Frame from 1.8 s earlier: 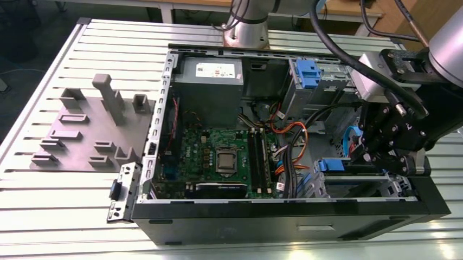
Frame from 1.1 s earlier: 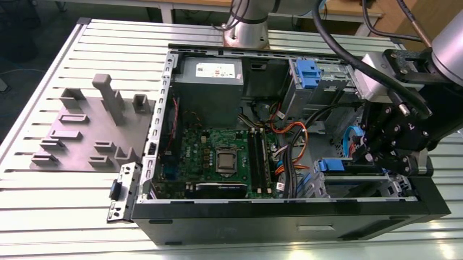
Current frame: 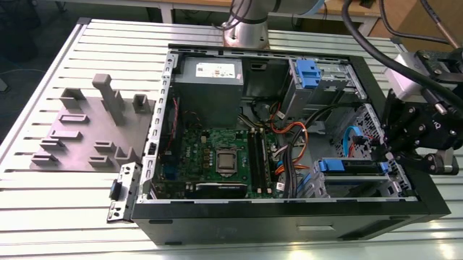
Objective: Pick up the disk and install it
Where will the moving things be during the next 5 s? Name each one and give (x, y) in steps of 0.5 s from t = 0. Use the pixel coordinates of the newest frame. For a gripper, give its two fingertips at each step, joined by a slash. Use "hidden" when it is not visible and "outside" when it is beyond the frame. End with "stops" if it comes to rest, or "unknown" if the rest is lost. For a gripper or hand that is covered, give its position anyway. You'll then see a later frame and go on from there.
gripper: (379, 157)/(379, 158) (379, 154)/(379, 154) (378, 147)/(378, 148) (379, 141)/(379, 142) (380, 137)/(380, 138) (379, 135)/(379, 136) (379, 136)/(379, 136) (381, 138)/(381, 139) (379, 135)/(382, 142) stops

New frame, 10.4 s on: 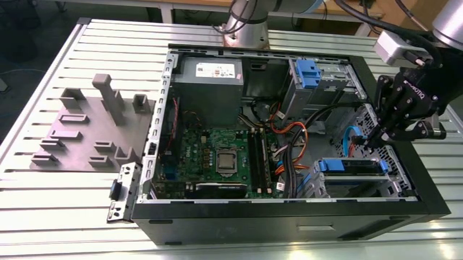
gripper: (375, 141)/(377, 144) (375, 144)/(377, 147) (376, 147)/(378, 150) (375, 148)/(377, 151) (375, 149)/(376, 152) (374, 149)/(376, 153) (372, 150)/(374, 154) (372, 154)/(374, 158) stops

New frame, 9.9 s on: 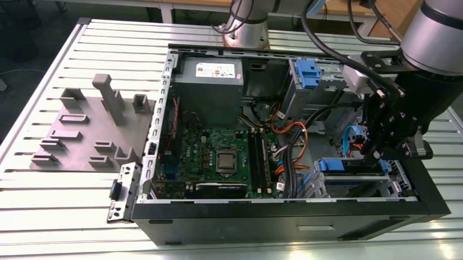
gripper: (368, 153)/(372, 160) (370, 156)/(371, 157) (370, 156)/(371, 157) (371, 156)/(371, 156) (371, 156)/(371, 156) (369, 156)/(370, 156) (372, 153)/(372, 153) (374, 149)/(375, 149) (374, 147)/(374, 147) (372, 145)/(373, 145) (370, 142)/(370, 142)

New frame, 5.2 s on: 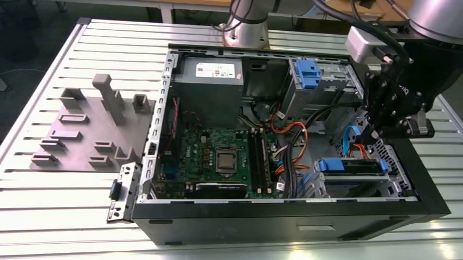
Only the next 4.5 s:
gripper: (368, 141)/(368, 141) (365, 137)/(365, 137) (365, 134)/(365, 135) (364, 133)/(364, 134) (363, 134)/(363, 134) (363, 134)/(364, 134) (362, 133)/(364, 136) (360, 131)/(363, 137) stops

